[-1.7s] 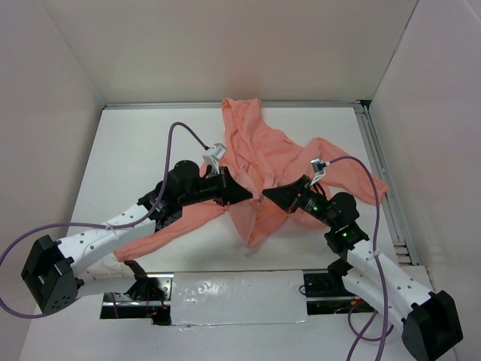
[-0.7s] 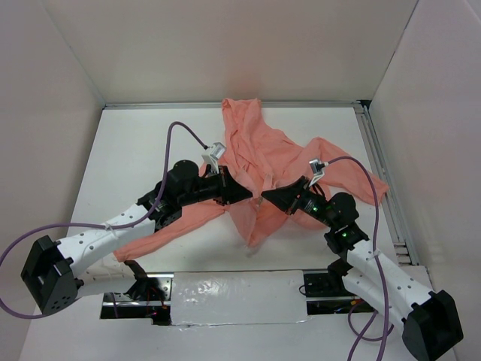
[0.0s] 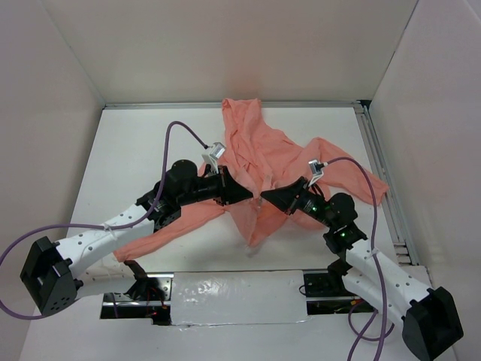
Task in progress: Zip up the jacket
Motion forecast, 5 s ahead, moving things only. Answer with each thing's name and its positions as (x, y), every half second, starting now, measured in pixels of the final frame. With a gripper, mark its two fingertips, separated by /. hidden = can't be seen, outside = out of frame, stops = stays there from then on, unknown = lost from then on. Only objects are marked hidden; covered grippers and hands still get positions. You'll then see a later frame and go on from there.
robot's left gripper: (252, 193)/(252, 193) (254, 196)/(254, 196) (254, 198)/(254, 198) (253, 198)/(253, 198) (235, 223)/(235, 223) (232, 232)/(232, 232) (233, 233)/(233, 233) (234, 232)/(234, 232) (237, 225)/(237, 225) (238, 167)/(238, 167) (243, 176)/(243, 176)
robot's right gripper: (261, 192)/(261, 192) (262, 191)/(262, 191) (263, 191)/(263, 191) (262, 198)/(262, 198) (260, 221)/(260, 221) (259, 229)/(265, 230) (260, 233)/(268, 233) (263, 236)/(267, 236) (258, 219)/(258, 219) (257, 181)/(257, 181) (255, 163)/(255, 163)

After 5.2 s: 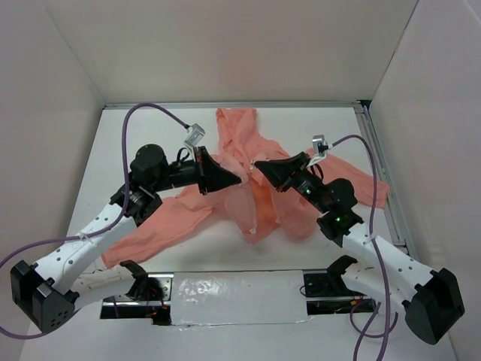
robot's right gripper: (257, 161)/(257, 161) (256, 172)/(256, 172) (254, 174)/(254, 174) (254, 174)/(254, 174) (255, 175)/(255, 175) (254, 177)/(254, 177) (254, 177)/(254, 177) (254, 176)/(254, 176) (253, 174)/(253, 174) (251, 178)/(251, 178) (250, 181)/(250, 181)

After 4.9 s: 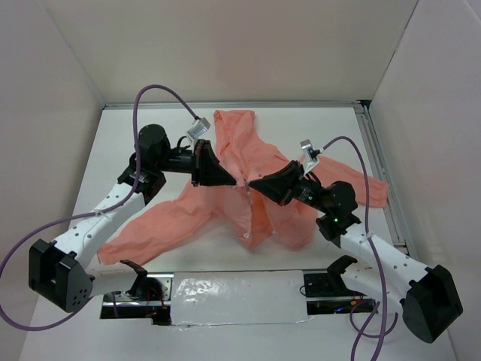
robot's left gripper: (236, 181)/(236, 181) (236, 180)/(236, 180) (236, 178)/(236, 178) (240, 180)/(240, 180) (240, 185)/(240, 185) (241, 180)/(238, 194) (244, 183)/(242, 190) (244, 184)/(244, 184) (249, 188)/(249, 188) (251, 190)/(251, 190) (251, 196)/(251, 196)
robot's right gripper: (250, 181)/(250, 181) (251, 181)/(251, 181) (251, 181)/(251, 181) (251, 180)/(251, 180) (250, 180)/(250, 180) (251, 179)/(251, 179) (248, 181)/(248, 181) (247, 179)/(247, 179) (249, 174)/(249, 174) (250, 174)/(250, 174) (251, 190)/(259, 185)

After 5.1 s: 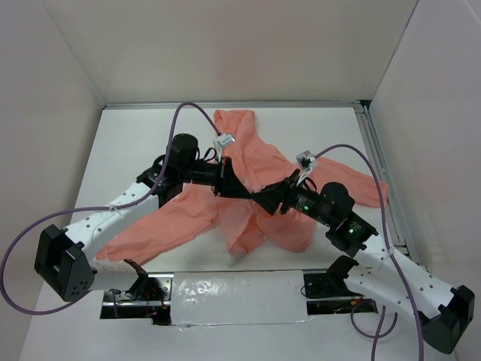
robot's left gripper: (251, 195)/(251, 195) (250, 193)/(250, 193) (250, 193)/(250, 193) (250, 193)/(250, 193) (249, 194)/(249, 194) (250, 199)/(250, 199) (252, 203)/(252, 203) (235, 189)/(250, 203) (240, 185)/(254, 206) (239, 184)/(251, 201) (240, 184)/(249, 196)
robot's right gripper: (251, 194)/(260, 188) (252, 199)/(258, 194) (249, 200)/(254, 194) (248, 202)/(251, 198) (250, 201)/(250, 201) (249, 190)/(249, 190) (249, 185)/(249, 185) stops

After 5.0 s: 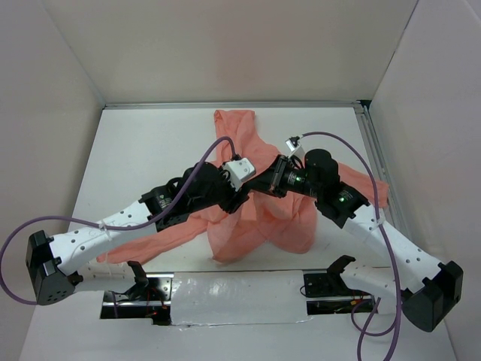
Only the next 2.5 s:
salmon pink hooded jacket: (247, 195) (247, 195) (248, 194) (250, 191) (255, 187) (257, 184)
robot's left gripper: (240, 184)/(249, 196) (245, 190)/(245, 190) (247, 194)/(247, 194) (245, 206)/(245, 206) (240, 225)/(240, 226) (221, 227)/(238, 244)
robot's right gripper: (246, 183)/(246, 183) (248, 179)/(248, 179) (248, 171)/(248, 171) (263, 122)/(263, 122) (272, 96)/(274, 98) (299, 79)/(318, 92)

